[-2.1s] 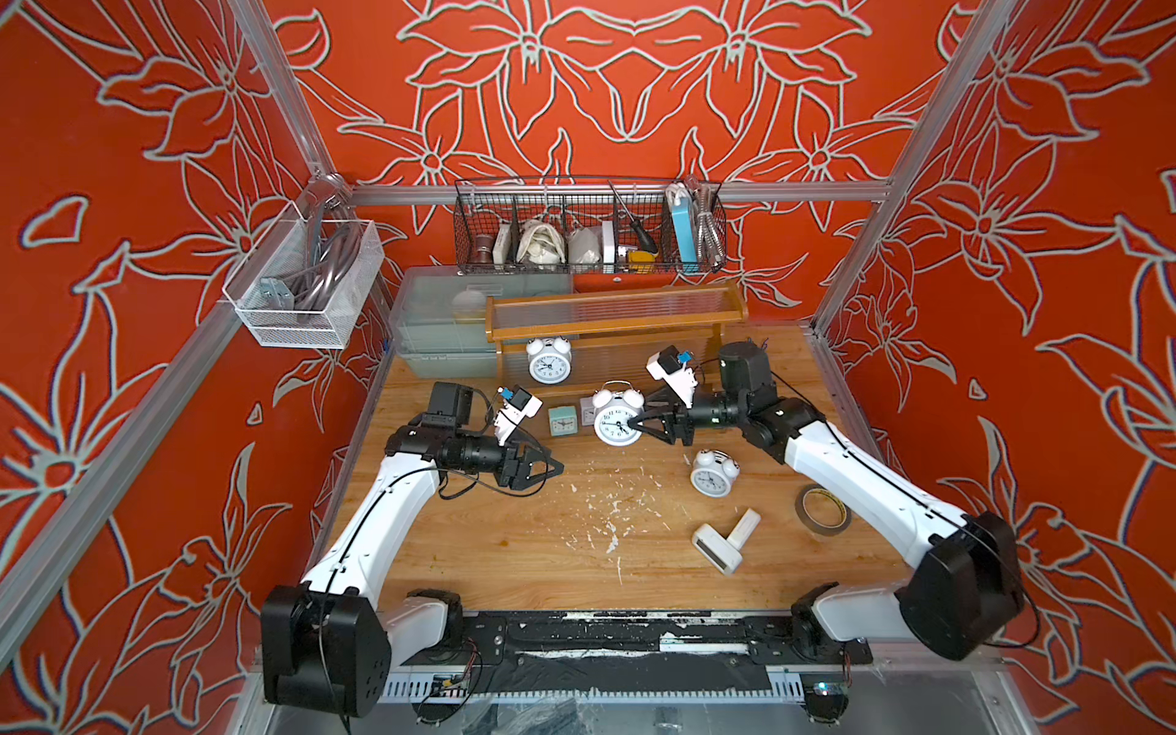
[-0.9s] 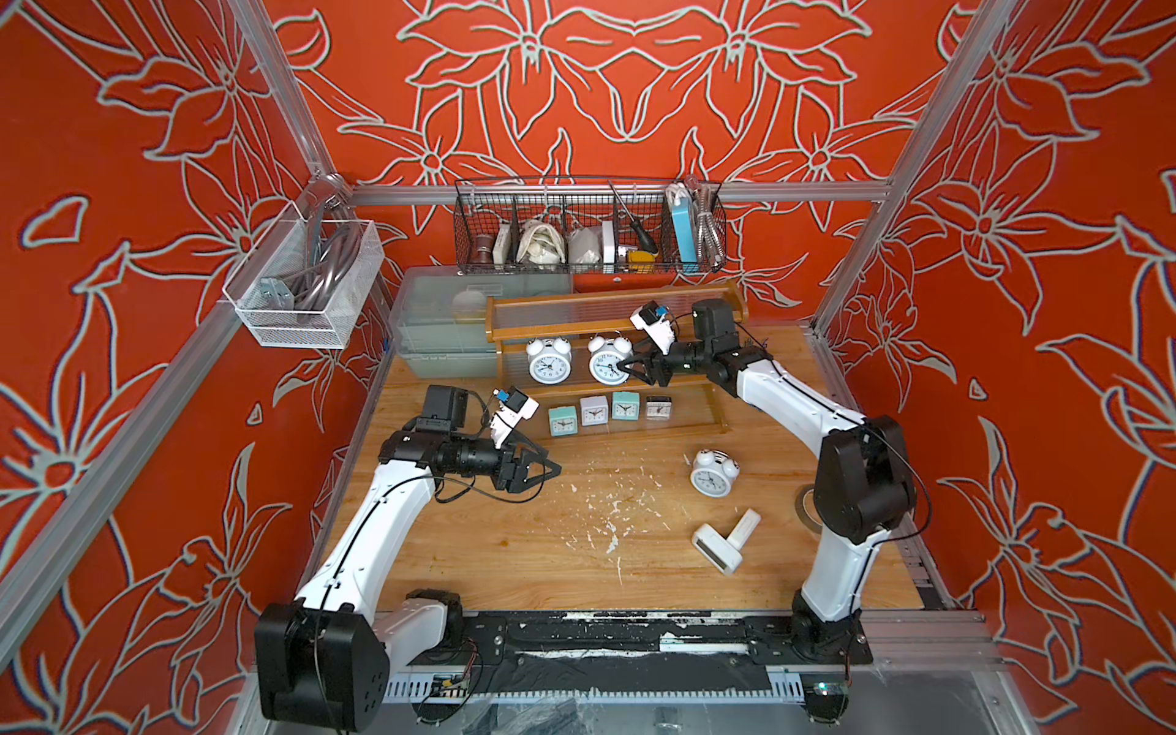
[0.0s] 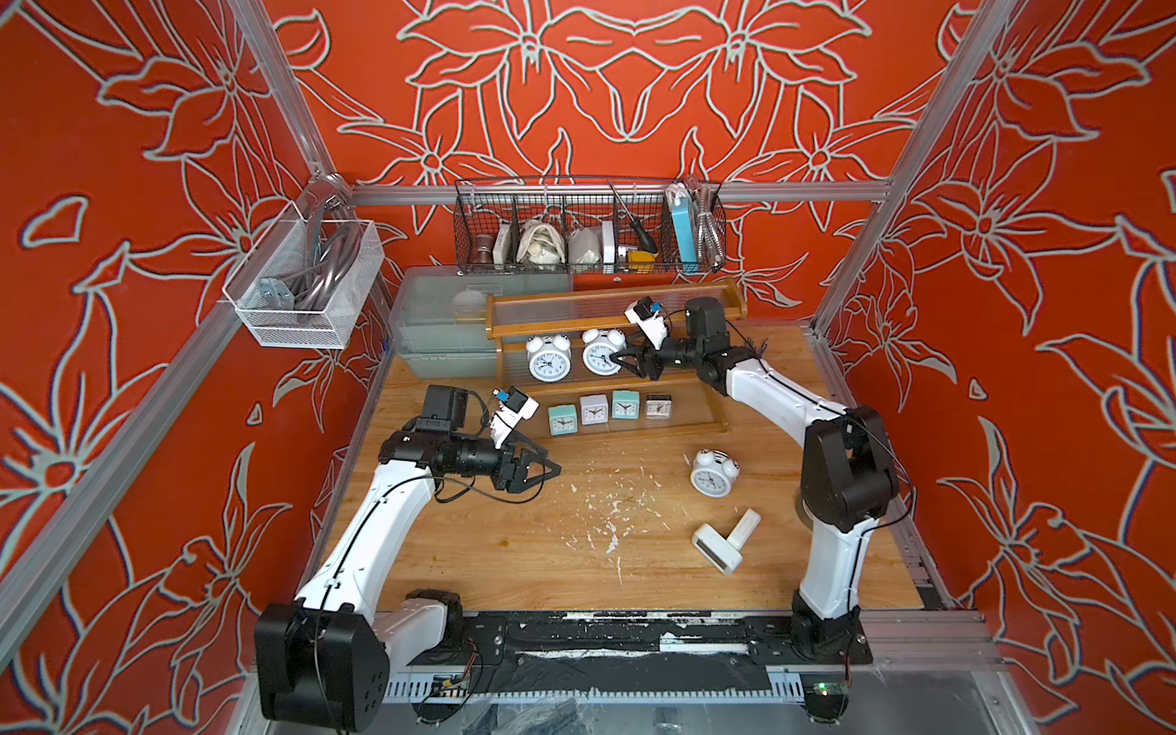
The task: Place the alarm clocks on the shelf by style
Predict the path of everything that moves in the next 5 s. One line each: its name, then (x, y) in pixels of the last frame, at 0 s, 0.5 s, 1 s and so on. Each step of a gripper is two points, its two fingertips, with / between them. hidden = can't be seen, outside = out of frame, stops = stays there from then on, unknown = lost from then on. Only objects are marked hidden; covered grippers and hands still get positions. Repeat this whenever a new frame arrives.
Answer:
white twin-bell alarm clock: (713, 474) (713, 474) (713, 474) (713, 474) (713, 474) (713, 474) (713, 474) (711, 474) (703, 475) (695, 475) (685, 470)
robot's right gripper: (611, 356)/(620, 343) (612, 360)/(622, 345) (614, 364)/(627, 345) (618, 362)/(631, 345) (623, 370)/(639, 354) (662, 418)/(688, 410) (703, 464)/(743, 454) (701, 473)/(742, 464) (692, 477)/(725, 468) (689, 482)/(711, 474) (685, 477)/(703, 469)

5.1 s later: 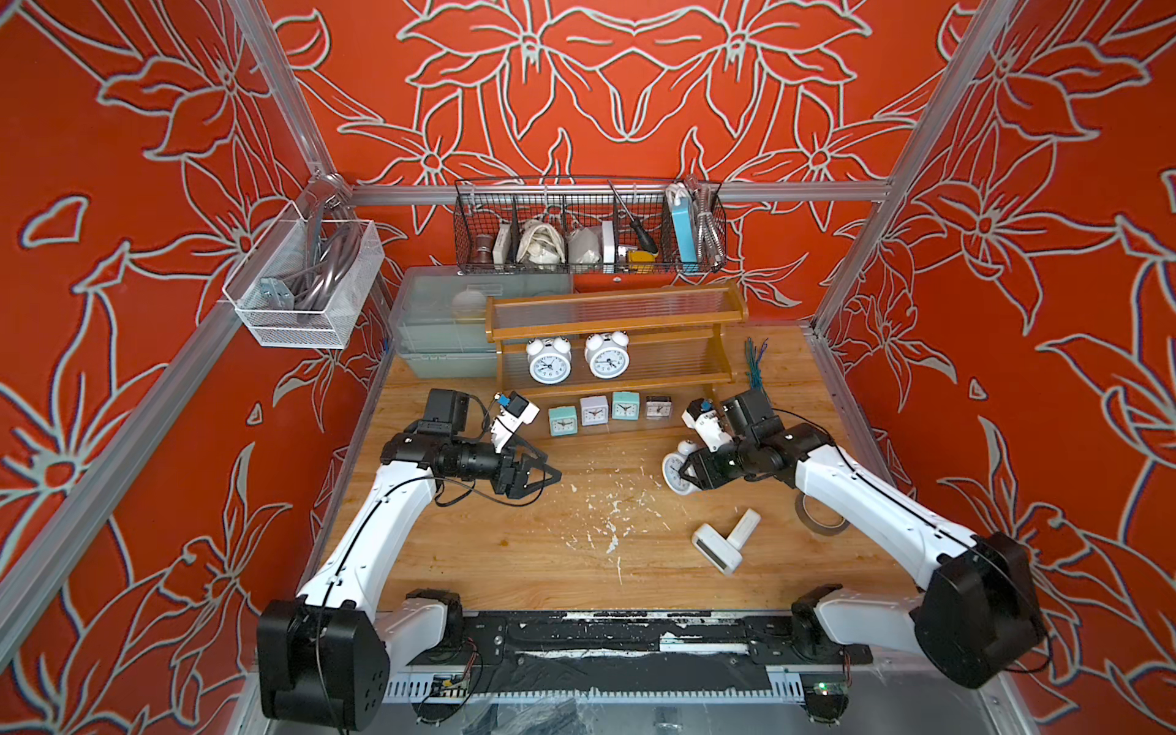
white twin-bell alarm clock: (684, 469) (647, 478) (614, 496) (603, 507) (597, 507) (597, 512) (588, 489) (582, 473) (582, 468) stops
robot's left gripper: (547, 459)/(559, 476) (570, 470)/(581, 493) (582, 484)/(591, 506) (586, 489)/(593, 512) (587, 498)/(593, 518) (587, 503)/(591, 518) (576, 482)/(581, 494) (571, 469)/(576, 478) stops
robot's right gripper: (680, 474)/(698, 466) (649, 483)/(658, 474) (619, 501)/(622, 489) (610, 510)/(611, 498) (605, 510)/(605, 497) (604, 511)/(603, 494) (608, 499)/(616, 477) (599, 470)/(606, 461) (590, 477)/(594, 469) (589, 478)/(592, 470) (593, 487)/(595, 476)

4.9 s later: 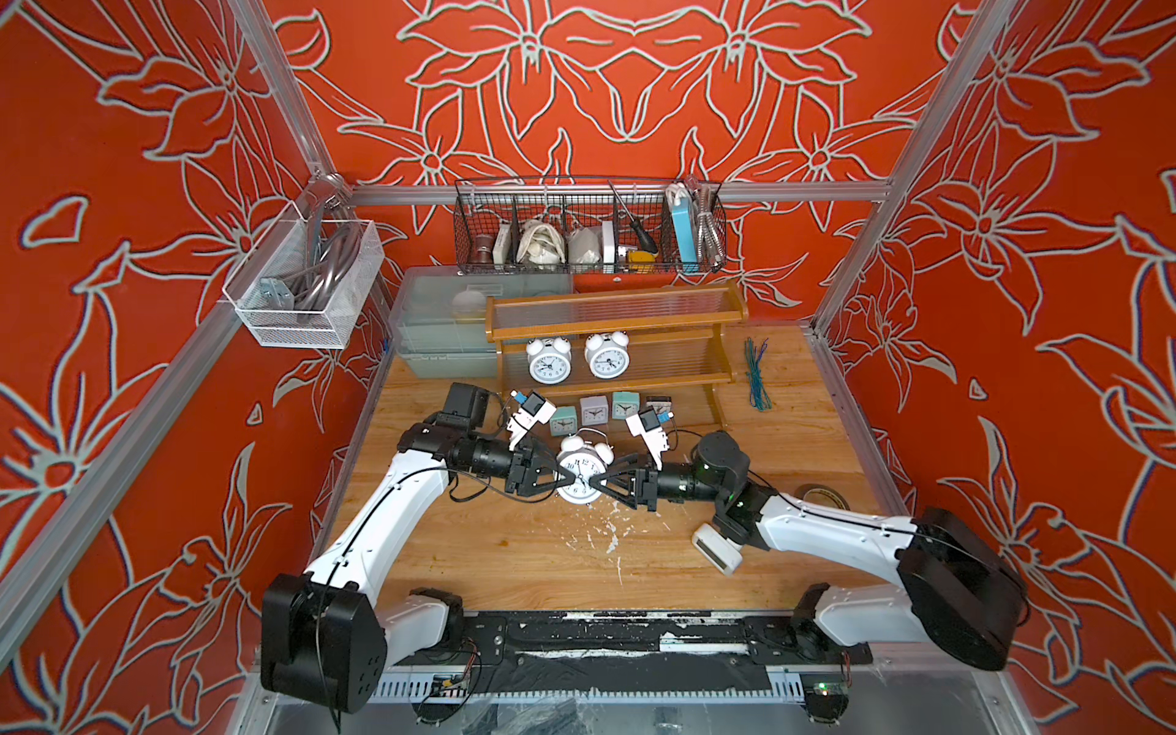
white twin-bell alarm clock: (582, 470) (616, 443) (649, 402) (664, 369) (663, 358) stops
robot's right gripper: (590, 483)/(593, 473) (623, 460)/(627, 447) (656, 411)/(667, 398) (668, 378)/(680, 367) (665, 365)/(677, 353) (663, 364)/(675, 352) (664, 361)/(677, 351) (664, 356)/(678, 346) (665, 359)/(680, 348) (665, 364)/(686, 349) (670, 370)/(693, 357)

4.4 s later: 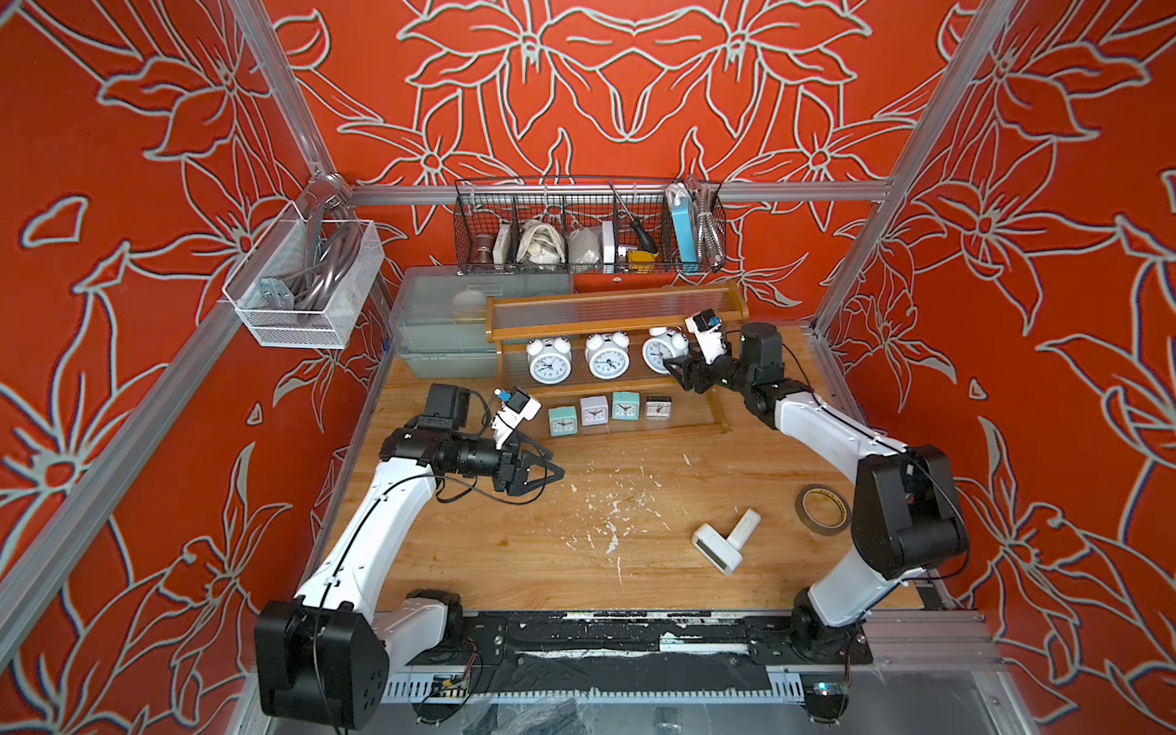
white rectangular digital clock: (717, 548) (717, 548) (717, 548) (717, 548) (717, 548) (717, 548) (717, 548) (717, 548) (707, 557) (663, 528) (615, 510)
robot's right gripper: (664, 362)/(685, 347) (669, 371)/(691, 356) (675, 367)/(696, 356) (681, 362)/(700, 353) (683, 375)/(705, 369) (679, 458)/(705, 452) (692, 529)/(721, 517) (692, 553)/(719, 538) (696, 548)/(710, 539) (656, 522)/(668, 513) (607, 502)/(613, 491)

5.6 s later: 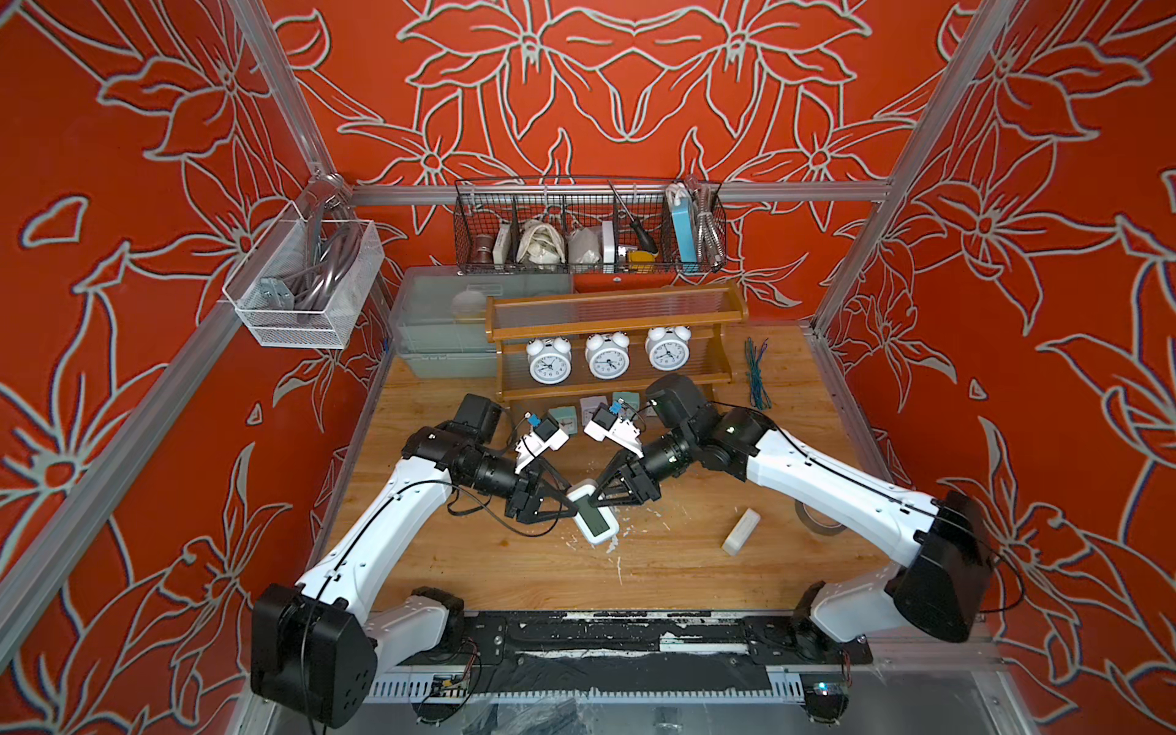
white rectangular digital clock: (592, 513) (588, 514) (582, 491) (574, 466) (570, 455) (570, 452) (573, 452) (606, 388) (585, 331) (571, 312) (574, 298)
robot's left gripper: (573, 492)/(576, 511) (573, 498)/(574, 509) (569, 485)/(571, 494) (555, 452)/(558, 458) (552, 443)/(554, 447) (550, 444)/(553, 448) (548, 444)/(553, 454) (535, 439)/(546, 451) stops
robot's right gripper: (590, 504)/(591, 495) (586, 505)/(587, 496) (592, 496)/(596, 480) (594, 466)/(605, 457) (586, 457)/(590, 454) (584, 459)/(586, 456) (590, 456)/(594, 450) (624, 396)/(629, 383) (597, 333)/(604, 320) (580, 316)/(587, 304) (583, 301)/(592, 290)

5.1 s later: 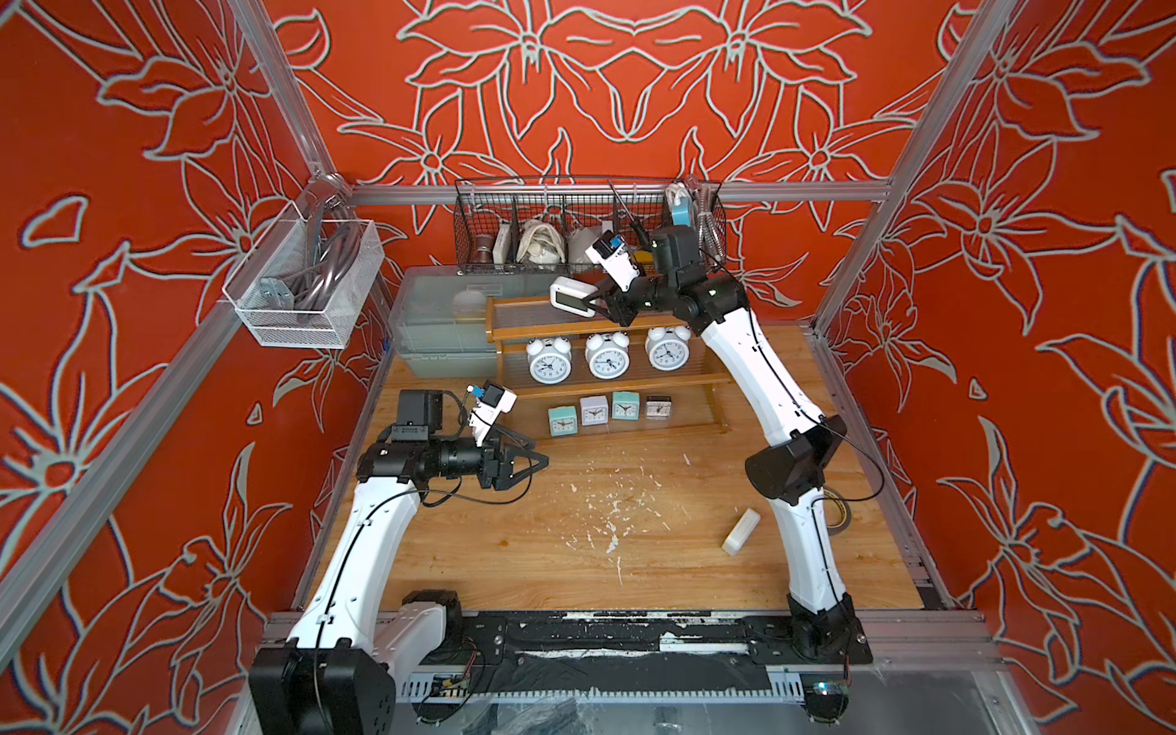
robot's left gripper: (534, 444)/(546, 461) (534, 445)/(546, 462) (534, 446)/(546, 463) (534, 446)/(546, 463) (534, 446)/(546, 463) (534, 446)/(546, 463) (534, 446)/(546, 463) (534, 446)/(546, 463) (534, 446)/(546, 463) (537, 449)/(550, 465) (563, 470)/(576, 490)
robot's right gripper: (583, 301)/(592, 290) (583, 300)/(592, 289) (583, 306)/(593, 292) (585, 305)/(592, 295) (588, 309)/(593, 298) (586, 316)/(592, 300) (589, 315)/(596, 297) (593, 309)/(600, 296) (600, 310)/(611, 296) (643, 368)/(663, 361) (709, 458)/(741, 456)

